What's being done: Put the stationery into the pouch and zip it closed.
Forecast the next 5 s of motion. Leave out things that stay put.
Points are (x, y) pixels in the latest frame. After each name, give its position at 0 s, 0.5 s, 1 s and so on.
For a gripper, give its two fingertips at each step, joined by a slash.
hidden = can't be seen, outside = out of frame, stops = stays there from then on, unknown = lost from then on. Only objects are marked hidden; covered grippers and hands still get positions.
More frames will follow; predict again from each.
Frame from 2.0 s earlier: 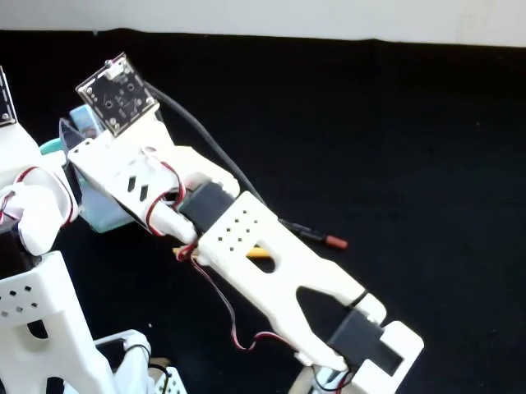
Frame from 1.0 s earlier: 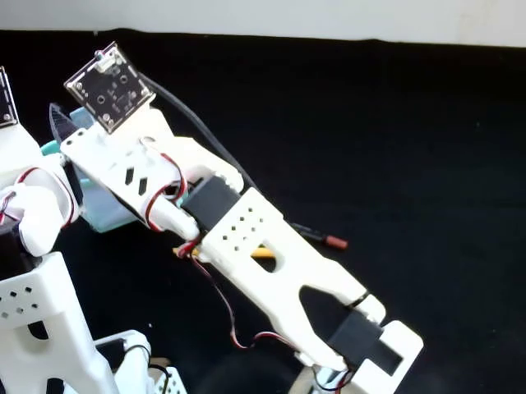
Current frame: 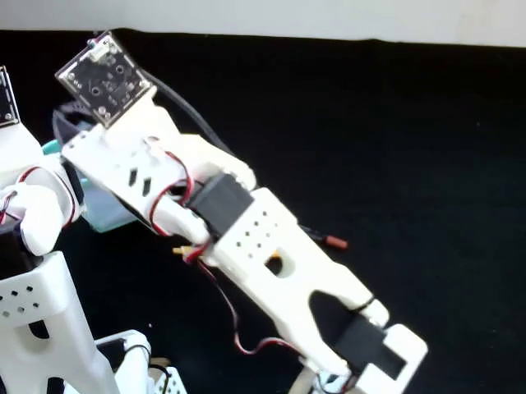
yellow pen: (231, 251) hidden (231, 251) (231, 251) (231, 251) (231, 251) (231, 251) (231, 251) (231, 251) (231, 243) (231, 236)
right gripper: (56, 112)/(62, 107) (87, 151)/(92, 146) (86, 142)/(91, 136) (106, 145)/(112, 140) (187, 179)/(193, 175) (250, 230)/(256, 226) (273, 284)/(279, 278) (276, 307)/(284, 299) (276, 328)/(286, 318) (275, 315)/(287, 303) (264, 292)/(276, 267)

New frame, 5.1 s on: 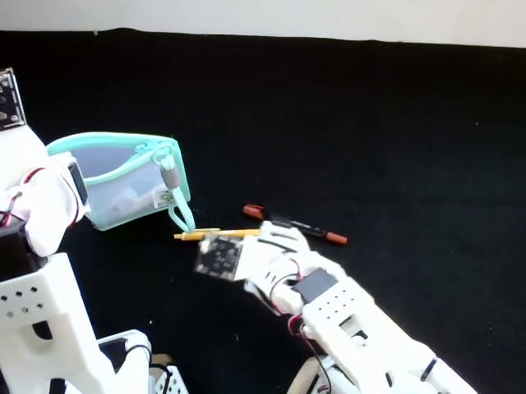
yellow pen: (231, 235) (231, 235) hidden hidden (259, 160) (258, 145) (244, 128) (221, 117) (199, 106) (134, 86) (101, 74)
right gripper: (261, 287)/(274, 259) (234, 263)/(242, 230) (225, 247)/(227, 240) (224, 243)/(231, 236) (242, 184)/(252, 177) (248, 146)/(260, 139) (233, 129)/(246, 122) (208, 117)/(224, 108) (184, 105)/(201, 95) (119, 88)/(137, 75) (89, 78)/(107, 67)

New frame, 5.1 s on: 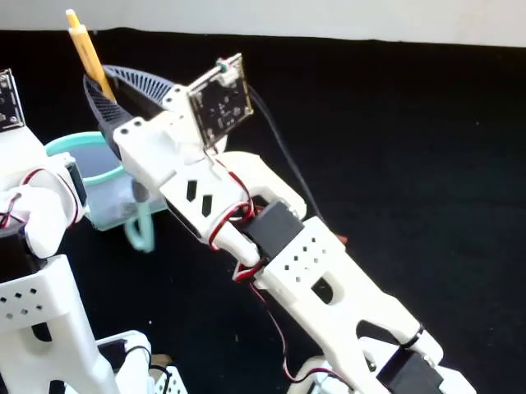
yellow pen: (97, 71) (85, 62) (84, 79) (107, 127) hidden hidden hidden hidden hidden hidden hidden
right gripper: (85, 76)/(104, 67) (71, 63)/(90, 54) (70, 80)/(87, 71) (94, 123)/(110, 115) (103, 140)/(137, 114) (164, 97)/(209, 71) (236, 61)/(285, 42) (271, 99)/(317, 84) (287, 149)/(328, 135) (283, 205)/(318, 186) (275, 234)/(304, 210)

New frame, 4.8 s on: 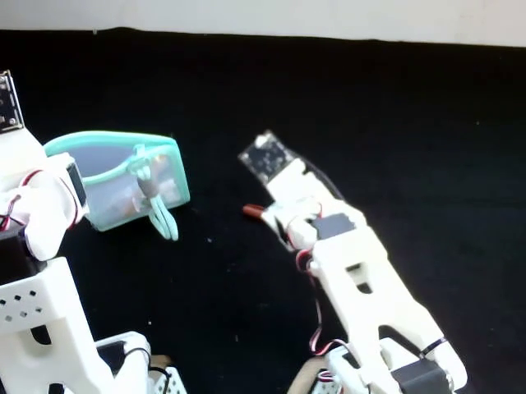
black marker with brown caps: (294, 225) (294, 225) (294, 225) hidden hidden (248, 151) (216, 129) (173, 101) (126, 70) (88, 66) (94, 105)
right gripper: (277, 227)/(307, 204) (273, 243)/(299, 219) (267, 231)/(288, 210) (268, 222)/(279, 211) (261, 204)/(268, 197) (226, 142)/(238, 134) (184, 103)/(202, 94) (140, 73)/(161, 62) (90, 43)/(113, 31) (50, 38)/(73, 27) (57, 80)/(79, 70)

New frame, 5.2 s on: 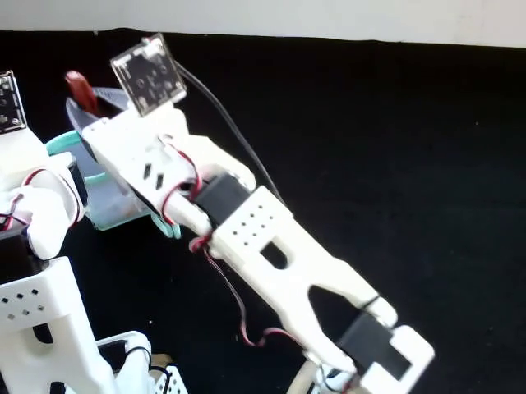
translucent pouch with mint trim: (120, 177) (120, 177) (120, 177) (124, 176) (143, 172) (157, 168) stops
black marker with brown caps: (104, 121) (127, 166) hidden hidden hidden hidden hidden hidden hidden hidden hidden
left gripper: (53, 175)/(49, 167) (53, 175)/(49, 167) (53, 175)/(49, 167) (58, 173)/(55, 165) (83, 163)/(81, 155) (101, 155)/(100, 147) stops
right gripper: (68, 99)/(90, 89) (91, 145)/(116, 123) (108, 139)/(158, 103) (165, 137)/(212, 107) (234, 166)/(280, 141) (251, 200)/(293, 175) (240, 209)/(279, 181) (226, 221)/(263, 197) (215, 236)/(256, 221) (186, 262)/(225, 241) (186, 252)/(220, 232)

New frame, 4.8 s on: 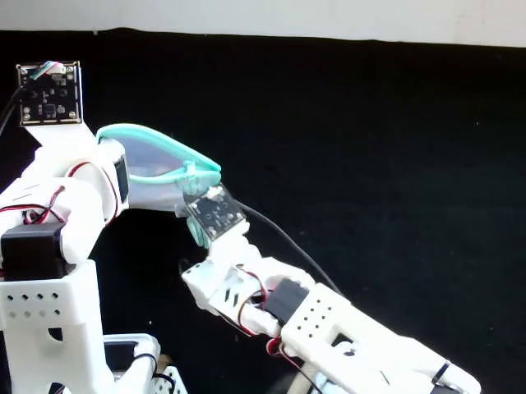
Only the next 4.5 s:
right gripper: (182, 261)/(219, 238) (192, 240)/(221, 223) (196, 235)/(208, 228) (229, 215)/(236, 212) (226, 225)/(233, 222) (222, 236)/(229, 231) (208, 247)/(224, 239) (197, 252)/(220, 239) (194, 249)/(217, 234) (195, 250)/(217, 236)

